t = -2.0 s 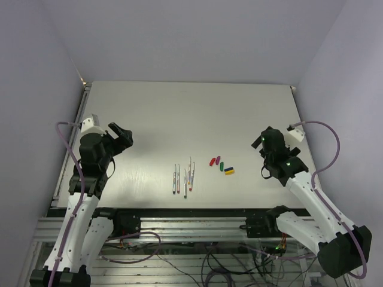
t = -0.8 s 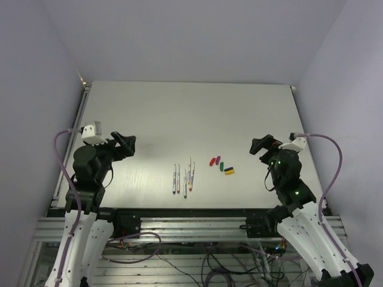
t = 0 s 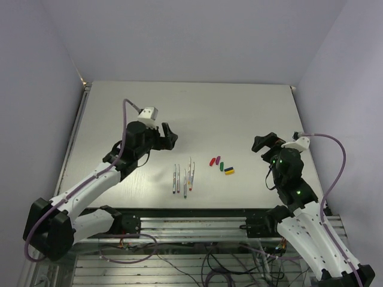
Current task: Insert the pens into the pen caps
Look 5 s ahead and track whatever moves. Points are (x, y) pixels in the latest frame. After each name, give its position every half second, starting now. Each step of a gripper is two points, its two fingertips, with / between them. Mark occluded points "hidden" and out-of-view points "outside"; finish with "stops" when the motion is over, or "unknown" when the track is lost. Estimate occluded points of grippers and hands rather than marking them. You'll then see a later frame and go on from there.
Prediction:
blue pen cap: (229, 169) (229, 169) (229, 169) hidden (229, 169) (228, 169) (228, 169) (226, 170) (224, 171) (221, 173) (217, 175)
robot's left gripper: (160, 134)/(177, 137) (163, 150)/(181, 154) (151, 160)/(170, 161) (149, 160)/(166, 161) stops
robot's right gripper: (257, 136)/(275, 146) (257, 146)/(263, 149) (226, 166)/(230, 167) (223, 164)/(232, 166) (231, 159)/(240, 163) (228, 162)/(237, 166) (227, 163)/(237, 167) (224, 162)/(233, 166) (220, 164)/(229, 168) (210, 164)/(219, 167) (206, 166)/(216, 168)

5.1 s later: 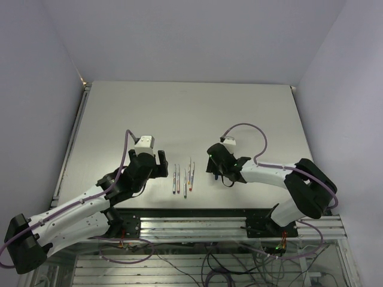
robot's left gripper: (149, 161)/(167, 162) (149, 162)/(167, 162) (148, 166)/(166, 166) (150, 171)/(166, 171) (155, 177)/(168, 178) (159, 179)/(172, 180) (163, 178)/(176, 179) (163, 175)/(175, 176) (166, 177)/(176, 178) (167, 178)/(176, 178) (167, 179)/(173, 180)
robot's right gripper: (208, 167)/(218, 168) (214, 169)/(222, 170) (213, 174)/(219, 174) (213, 173)/(218, 174) (212, 173)/(215, 173) (212, 175)/(215, 175) (214, 179)/(217, 179) stops

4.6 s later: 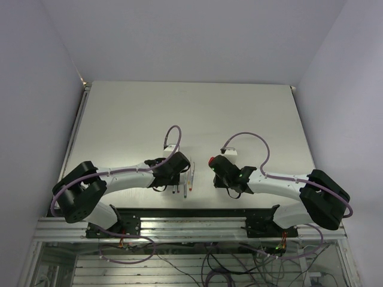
white pen with blue end: (174, 179) (171, 178) (170, 178) (170, 178) hidden (174, 158) (188, 158) (206, 157) stops
robot's left gripper: (167, 178)/(175, 179) (167, 179)/(172, 180) (165, 180)/(173, 180) (168, 179)/(168, 179) (163, 179)/(163, 179) (171, 160)/(171, 160) (199, 158)/(199, 158) (206, 158)/(206, 158) stops
robot's right gripper: (215, 181)/(217, 181) (215, 181)/(217, 181) (217, 182)/(220, 182) (217, 181)/(220, 182) (217, 175)/(220, 175) (215, 158)/(218, 158) (214, 127)/(216, 127) (217, 123)/(219, 123) (216, 125)/(218, 125) (214, 126)/(216, 126) (213, 127)/(215, 127)

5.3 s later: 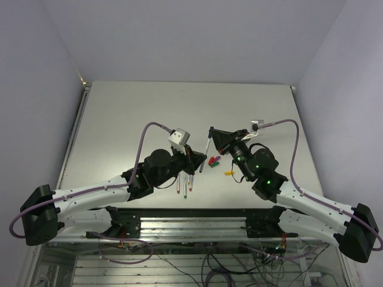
blue pen cap: (211, 132) (205, 137) (202, 138) (197, 130) (191, 121) (187, 121) (198, 136) (202, 140) (202, 141) (200, 139) (197, 139)
white pen with blue end: (205, 154) (202, 153) (200, 153) (195, 146) (191, 138) (188, 138) (196, 152) (199, 156) (200, 157) (198, 154) (196, 154)
robot's left gripper: (206, 155)/(206, 155) (203, 153)/(203, 153) (200, 152)/(200, 152) (197, 150)/(197, 150) (193, 143)/(193, 143) (188, 139)/(188, 139) (197, 154)/(197, 154) (200, 157)/(200, 157) (201, 156)/(201, 156) (197, 151)/(197, 151) (196, 152)/(196, 152)
robot's right gripper: (211, 129)/(213, 129) (205, 135)/(207, 134) (201, 136)/(203, 135) (198, 138)/(200, 137) (196, 146)/(197, 146) (202, 139)/(212, 135) (203, 136)/(214, 129) (198, 139)/(205, 134) (200, 137)/(201, 136) (196, 136)/(197, 135) (194, 137)/(195, 136)

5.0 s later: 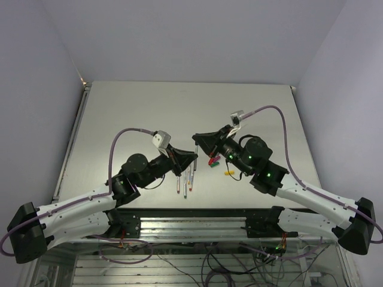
blue pen cap: (197, 139) (189, 139) (167, 131) (160, 132) hidden hidden hidden (161, 136) stops
white pen with blue end: (196, 154) (189, 154) (168, 145) (161, 145) stops
robot's left gripper: (196, 152)/(196, 152) (192, 152)/(192, 152) (167, 143)/(167, 143) (162, 145)/(162, 145) (160, 147)/(161, 147) (153, 143)/(166, 142) (160, 153)/(174, 154) (166, 171)/(180, 174) (169, 175)/(182, 178) (172, 179)/(180, 181) (176, 182)/(176, 182)
robot's right gripper: (194, 137)/(195, 136) (192, 131)/(202, 126) (213, 129)/(226, 128) (217, 138)/(230, 138) (212, 146)/(225, 145) (213, 147)/(225, 146) (222, 146)/(236, 149) (232, 150)/(242, 153) (232, 150)/(242, 154) (232, 150)/(242, 154) (231, 150)/(239, 152)

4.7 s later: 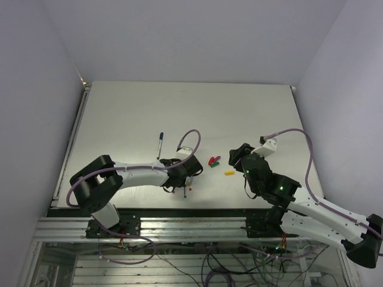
white pen with magenta end: (179, 179) (175, 182) (170, 172) (167, 171) (167, 171) (168, 172) (168, 172) (168, 172) hidden (204, 146) (208, 148)
magenta pen cap: (217, 159) (217, 159) (217, 159) (217, 159) hidden hidden hidden hidden hidden (220, 122) (217, 117)
robot's left gripper: (177, 181)/(177, 181) (173, 183)/(173, 183) (172, 172)/(172, 172) (170, 172)/(170, 172) (171, 174)/(171, 174) (171, 174)/(171, 174) (172, 174)/(172, 174) (172, 173)/(172, 173) (182, 162)/(182, 162) (204, 150)/(204, 150) (208, 152)/(208, 152)
robot's right gripper: (232, 150)/(241, 154) (228, 151)/(235, 154) (226, 154)/(232, 156) (218, 155)/(224, 157) (216, 156)/(222, 157) (215, 155)/(220, 157) (214, 156)/(218, 158) (215, 156)/(217, 157) (217, 133)/(220, 133) (220, 119)/(222, 119) (218, 114)/(219, 113)

